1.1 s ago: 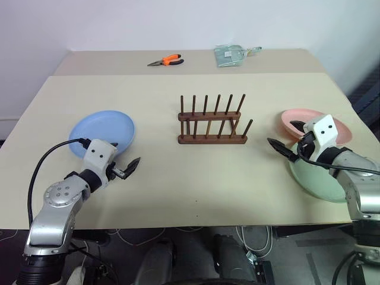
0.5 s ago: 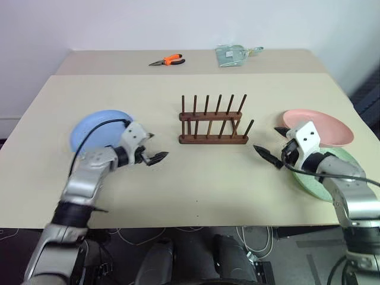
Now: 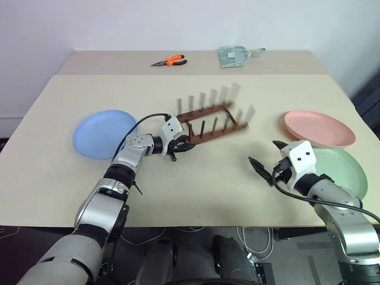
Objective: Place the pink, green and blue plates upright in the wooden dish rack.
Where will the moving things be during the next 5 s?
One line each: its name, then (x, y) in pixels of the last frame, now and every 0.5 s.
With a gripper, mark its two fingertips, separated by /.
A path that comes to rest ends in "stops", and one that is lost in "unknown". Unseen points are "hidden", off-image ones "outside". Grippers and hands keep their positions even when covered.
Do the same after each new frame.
wooden dish rack: (213, 118) (211, 132) (213, 151) (218, 141) (214, 130) stops
pink plate: (318, 128) (318, 128) (318, 128) (318, 128) (318, 128) (318, 120) (307, 86) (263, 81) (251, 110) stops
green plate: (328, 172) (328, 172) (328, 172) (328, 172) (328, 172) (328, 172) (328, 172) (328, 172) (329, 172) (331, 171) (334, 68)
left gripper: (195, 145)/(189, 137) (183, 164)/(178, 156) (169, 189)/(166, 181) (189, 166)/(185, 163) (185, 153)/(183, 151) (199, 158)/(197, 156) (194, 159)/(193, 156) (191, 160)/(189, 157) (192, 162)/(191, 160) (198, 164)/(197, 162) (194, 163)/(192, 160)
right gripper: (248, 157)/(272, 141) (253, 169)/(268, 158) (258, 182)/(261, 178) (244, 164)/(249, 160) (265, 151)/(275, 142) (319, 131)/(320, 125) (298, 103)/(305, 100) (265, 89)/(272, 87) (285, 105)/(301, 101) (302, 173)/(306, 164) (319, 68)/(332, 69)

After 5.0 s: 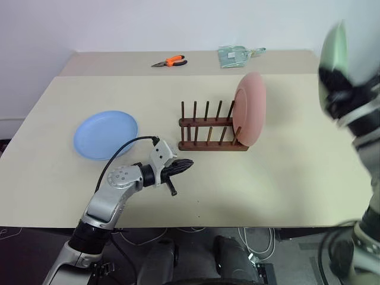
green plate: (334, 68) (267, 51) (218, 85) (216, 108) stops
blue plate: (104, 135) (104, 135) (104, 135) (104, 135) (107, 133) (125, 117) (159, 81) (156, 70) (178, 69) (186, 87) (182, 100)
left gripper: (194, 163)/(192, 160) (188, 161)/(187, 159) (185, 159)/(181, 155) (157, 146)/(147, 135) (83, 134)/(79, 129) (108, 124)/(102, 124) (105, 70)/(101, 71) (48, 64)/(41, 64) (141, 159)/(134, 155) (153, 165)/(147, 160) (153, 166)/(148, 162)
right gripper: (319, 68)/(332, 69) (273, 27)/(279, 26) (221, 53)/(229, 53) (219, 51)/(240, 44) (169, 128)/(185, 93) (166, 135)/(177, 102) (156, 128)/(156, 109) (152, 102)/(153, 98) (172, 69)/(177, 69) (181, 72)/(185, 72) (174, 70)/(178, 68)

